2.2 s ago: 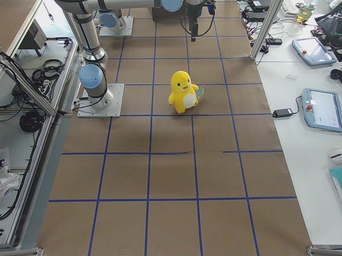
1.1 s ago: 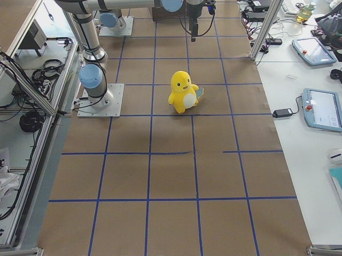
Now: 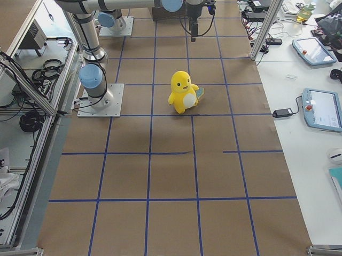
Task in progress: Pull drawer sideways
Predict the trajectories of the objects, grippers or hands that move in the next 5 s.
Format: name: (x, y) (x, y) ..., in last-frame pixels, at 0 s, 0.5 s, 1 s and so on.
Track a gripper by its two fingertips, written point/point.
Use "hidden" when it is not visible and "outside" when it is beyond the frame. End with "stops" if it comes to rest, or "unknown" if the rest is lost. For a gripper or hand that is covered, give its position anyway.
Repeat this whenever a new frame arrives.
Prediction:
robot's left gripper: outside/(183, 7) outside/(179, 10) outside/(178, 4) outside/(178, 3) outside/(178, 4) outside/(177, 4) outside/(177, 3) outside/(177, 2) outside/(177, 2) stops

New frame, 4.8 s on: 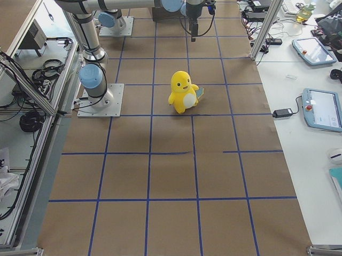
robot's left gripper: outside outside/(177, 0) outside/(177, 1) outside/(177, 0) outside outside outside outside/(178, 1) outside/(178, 2) (180, 1)/(180, 4) (181, 2)/(180, 5)

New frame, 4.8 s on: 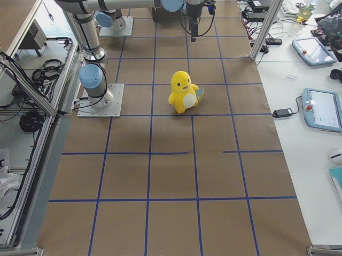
robot's left gripper: (180, 2)/(180, 5) (181, 4)/(181, 6) (181, 5)/(181, 8) (181, 5)/(181, 8) (182, 2)/(181, 10) (186, 3)/(184, 14) (188, 2)/(186, 11) outside outside outside outside

